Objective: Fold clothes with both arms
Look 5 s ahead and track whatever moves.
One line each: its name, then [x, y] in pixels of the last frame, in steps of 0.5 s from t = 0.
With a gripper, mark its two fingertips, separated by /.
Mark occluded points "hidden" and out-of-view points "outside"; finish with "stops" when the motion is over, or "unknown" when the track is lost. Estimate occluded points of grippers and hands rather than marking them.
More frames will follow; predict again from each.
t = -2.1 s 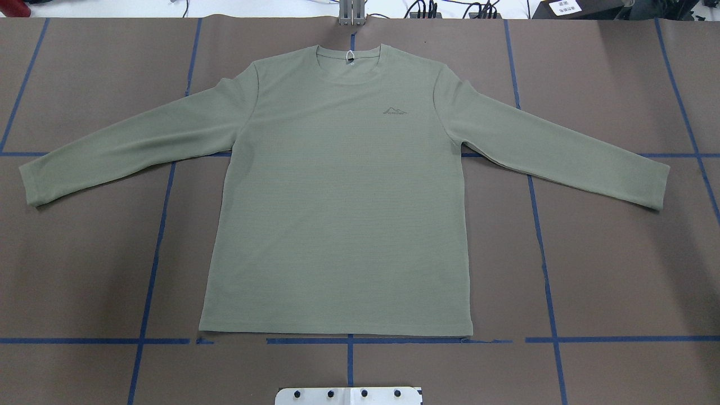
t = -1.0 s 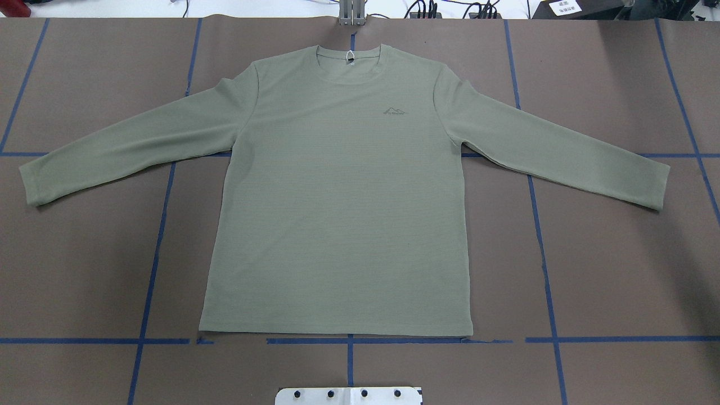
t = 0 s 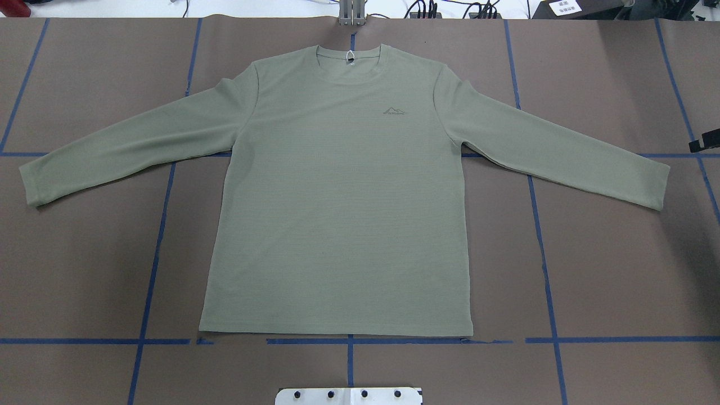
robot's right gripper: [690, 149]/outside [657, 162]/[687, 160] [652, 171]/[680, 168] [651, 172]/[675, 170] [647, 172]/[670, 170] [647, 171]/[667, 169] [649, 173]/[669, 171] [650, 174]/[670, 172] [650, 174]/[669, 173] [653, 170]/[656, 169] [647, 149]/[648, 149]

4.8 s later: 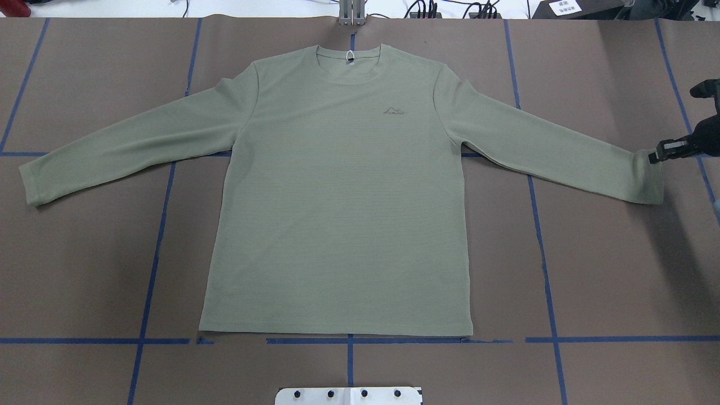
green long-sleeve shirt: [343, 187] [341, 186] [330, 187] [319, 188] stops
robot's left gripper: outside outside outside outside outside outside outside outside outside [7, 136]/[45, 152] outside/[23, 196]
robot's right gripper: [650, 159]/[651, 159] [637, 129]/[638, 129] [526, 101]/[527, 101] [395, 65]/[396, 65] [319, 71]/[320, 71] [276, 76]/[277, 76] [252, 75]/[266, 77] [230, 67]/[273, 72] [316, 31]/[362, 34] [457, 18]/[503, 13] [513, 35]/[558, 29]

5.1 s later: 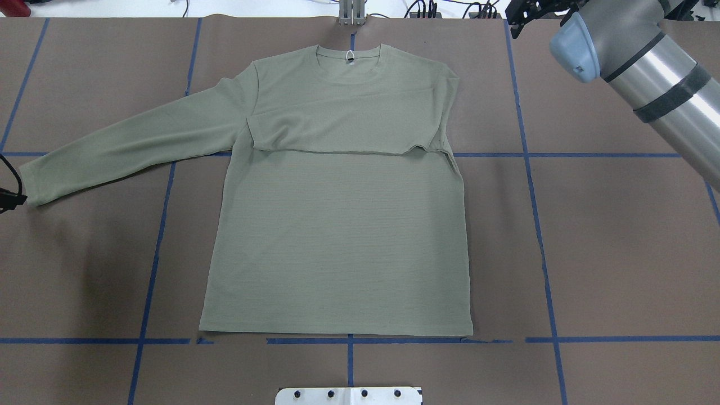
green long-sleeve shirt: [314, 190] [314, 190] [314, 190] [314, 190] [314, 190] [314, 190] [319, 190] [329, 190] [337, 193] [342, 195] [343, 196]
robot's left gripper: outside/[24, 200] [5, 188]/[38, 209] [15, 189]/[41, 206] [21, 187]/[46, 204] [25, 193]/[47, 207] [38, 198]/[40, 199] [58, 164]/[59, 164] [134, 75]/[135, 76] [249, 42]/[251, 42] [367, 67]/[368, 67] [406, 110]/[407, 110]
robot's right gripper: [514, 36]/[560, 30] [514, 36]/[560, 31] [513, 36]/[559, 31] [513, 37]/[558, 31] [512, 37]/[557, 31] [510, 36]/[556, 31] [517, 39]/[563, 34] [569, 35]/[614, 28] [588, 33]/[634, 26] stops

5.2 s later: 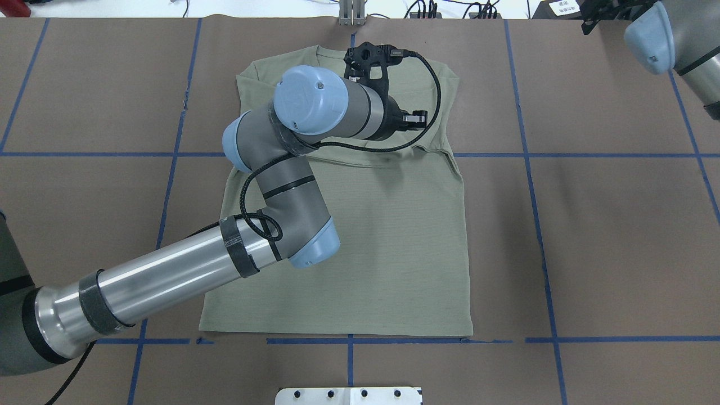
robot's left gripper: [406, 125]/[416, 125] [382, 141]/[424, 144] [276, 109]/[315, 117] [170, 70]/[206, 86] [138, 68]/[170, 85] [134, 69]/[166, 86] stops
robot's right gripper: [585, 31]/[631, 24] [549, 37]/[595, 32] [469, 50]/[515, 48] [393, 80]/[437, 77] [362, 116]/[396, 110] [357, 133]/[382, 127] [356, 140]/[377, 135] [359, 140]/[377, 136] [363, 140]/[379, 136] [364, 142]/[378, 138] [371, 140]/[372, 140]

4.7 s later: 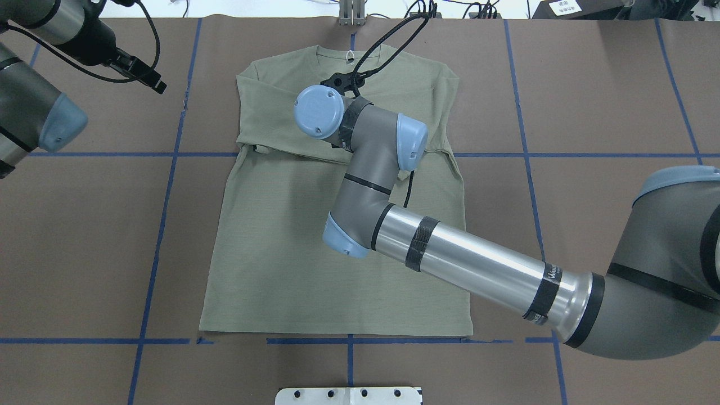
robot's left gripper: [132, 74]/[164, 90] [133, 73]/[165, 90] [135, 72]/[167, 88] [136, 70]/[169, 86] [137, 70]/[170, 85] [131, 71]/[167, 83] [131, 133]/[173, 137] [181, 241]/[224, 235] [199, 306]/[236, 295] [197, 311]/[228, 301] [195, 313]/[226, 304]
robot's right gripper: [366, 142]/[376, 139] [373, 138]/[373, 138] [399, 127]/[399, 127] [433, 115]/[433, 115] [442, 115]/[447, 112] [417, 118]/[446, 106] [436, 145]/[479, 147] [478, 217]/[525, 231] [457, 260]/[502, 279] [443, 269]/[485, 287] [442, 269]/[484, 287]

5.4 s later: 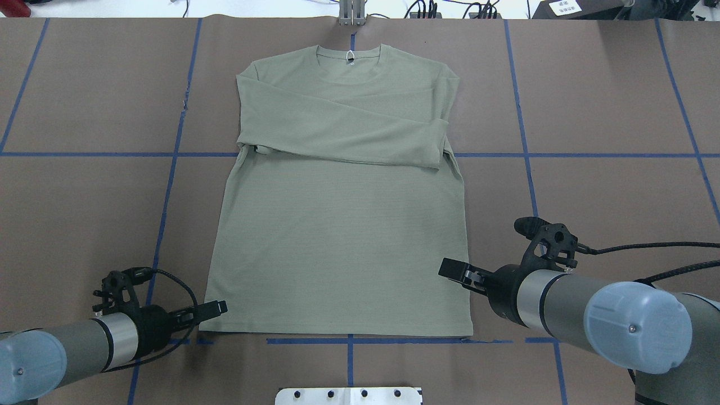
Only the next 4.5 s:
robot's left gripper: [196, 315]/[227, 306] [203, 319]/[231, 311] [207, 320]/[230, 314] [219, 321]/[221, 320] [226, 323]/[228, 323] [232, 310]/[234, 309] stops
robot's right gripper: [442, 269]/[484, 287] [442, 269]/[484, 287] [442, 269]/[484, 287] [442, 271]/[484, 289] [451, 272]/[490, 292] [476, 279]/[510, 303] [474, 301]/[502, 318] [461, 315]/[488, 330] [461, 317]/[487, 331] [458, 320]/[483, 334]

